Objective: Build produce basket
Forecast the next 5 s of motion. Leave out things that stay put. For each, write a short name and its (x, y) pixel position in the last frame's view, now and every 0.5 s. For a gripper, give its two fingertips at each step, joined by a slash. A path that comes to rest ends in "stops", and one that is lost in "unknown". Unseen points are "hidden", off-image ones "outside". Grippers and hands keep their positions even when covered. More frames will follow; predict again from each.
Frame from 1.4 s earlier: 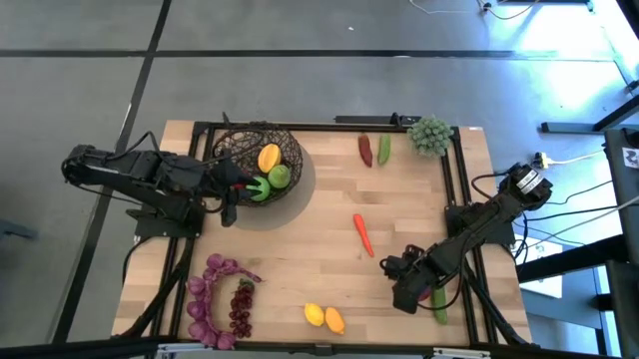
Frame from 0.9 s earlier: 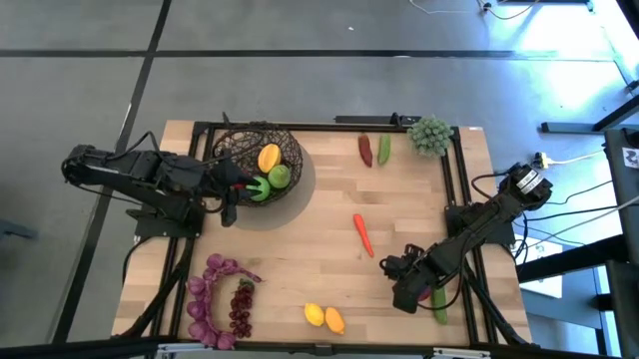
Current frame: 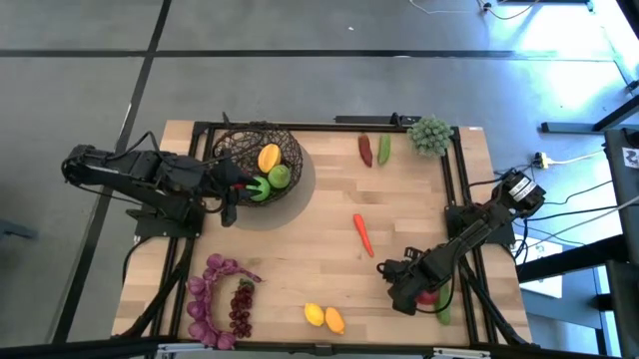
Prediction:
robot's right gripper: (398, 289)/(401, 279) (394, 284)/(396, 274) (392, 279)/(394, 270) (399, 288)/(402, 279) (388, 270)/(391, 262) (381, 251)/(386, 245) (379, 260)/(386, 256) (384, 268)/(395, 261) (398, 283)/(407, 268) (403, 289)/(410, 272) (406, 292)/(410, 273)

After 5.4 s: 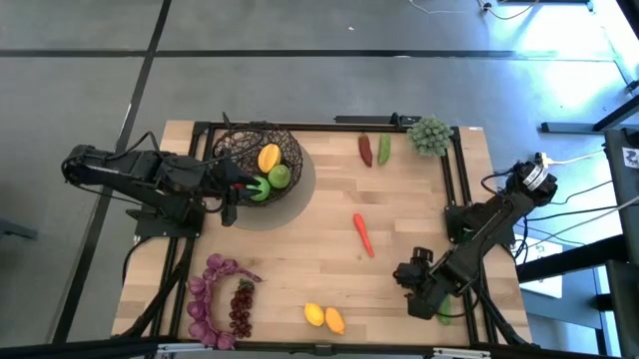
robot's right gripper: (405, 296)/(407, 275) (405, 294)/(409, 275) (408, 292)/(414, 274) (410, 295)/(414, 276) (411, 295)/(415, 277) (412, 294)/(413, 284) (412, 291)/(413, 288) (410, 289)/(410, 288) (408, 286)/(409, 279) (411, 291)/(414, 269) (417, 288)/(423, 267)

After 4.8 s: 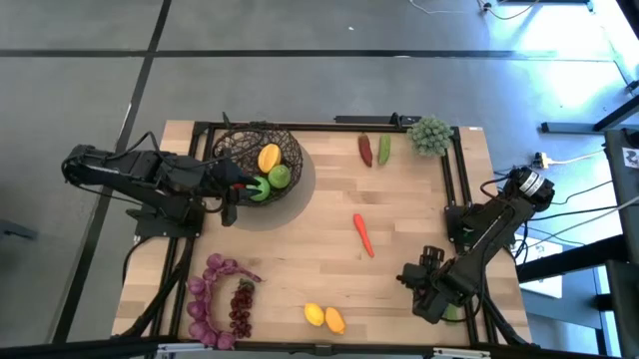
robot's right gripper: (415, 292)/(419, 270) (420, 276)/(433, 259) (428, 280)/(448, 271) (428, 278)/(450, 278) (425, 279)/(447, 284) (420, 280)/(442, 286) (417, 278)/(435, 283) (412, 279)/(418, 280) (398, 270)/(402, 268) (397, 286)/(405, 277) (398, 288)/(406, 277)

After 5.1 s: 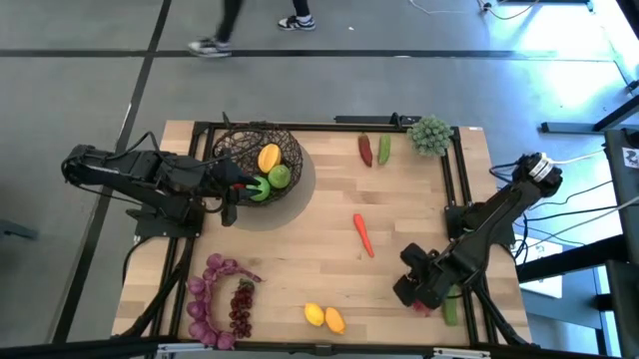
robot's right gripper: (398, 286)/(408, 276) (399, 283)/(413, 282) (410, 292)/(427, 285) (414, 311)/(431, 294) (420, 312)/(431, 289) (424, 309)/(426, 281) (423, 311)/(423, 283) (421, 311)/(421, 284) (419, 311)/(421, 284) stops

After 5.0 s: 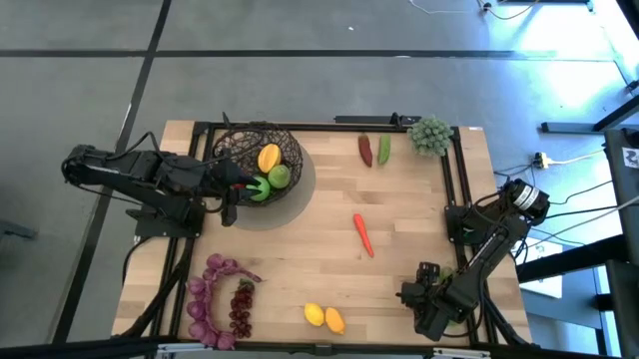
dark red pomegranate: hidden hidden hidden hidden hidden (312, 154) (290, 146) (287, 151) stops
robot's left gripper: (262, 183)/(262, 190) (262, 183)/(262, 190) (262, 183)/(262, 190) (262, 183)/(262, 190) (260, 182)/(261, 188) (252, 171)/(255, 176) (249, 162)/(252, 167) stops
robot's right gripper: (416, 309)/(418, 283) (413, 306)/(416, 283) (405, 289)/(412, 266) (381, 259)/(391, 237) (344, 201)/(353, 177) (306, 161)/(314, 137) (279, 155)/(289, 135) (279, 162)/(288, 143) (276, 164)/(285, 144) (275, 162)/(286, 144) (277, 159)/(288, 141)

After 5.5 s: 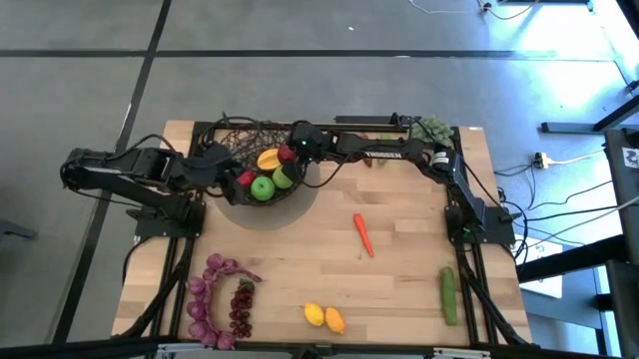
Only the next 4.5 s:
yellow starfruit: (270, 160) (270, 161) (270, 161) hidden hidden hidden hidden hidden (254, 154) (254, 154)
robot's left gripper: (244, 164)/(248, 169) (246, 153)/(251, 156) (273, 151)/(277, 154) (287, 156)/(289, 160) (285, 157)/(288, 161) (284, 158)/(286, 162) (285, 158)/(287, 162) (274, 157)/(276, 161) (264, 167)/(266, 172) (261, 181)/(262, 186)
robot's right gripper: (282, 161)/(293, 144) (281, 166)/(291, 148) (281, 166)/(290, 148) (281, 166)/(290, 148) (283, 168)/(291, 148) (281, 167)/(289, 148) (282, 168)/(290, 149) (291, 167)/(297, 145) (312, 176)/(320, 152) (333, 200)/(348, 178)

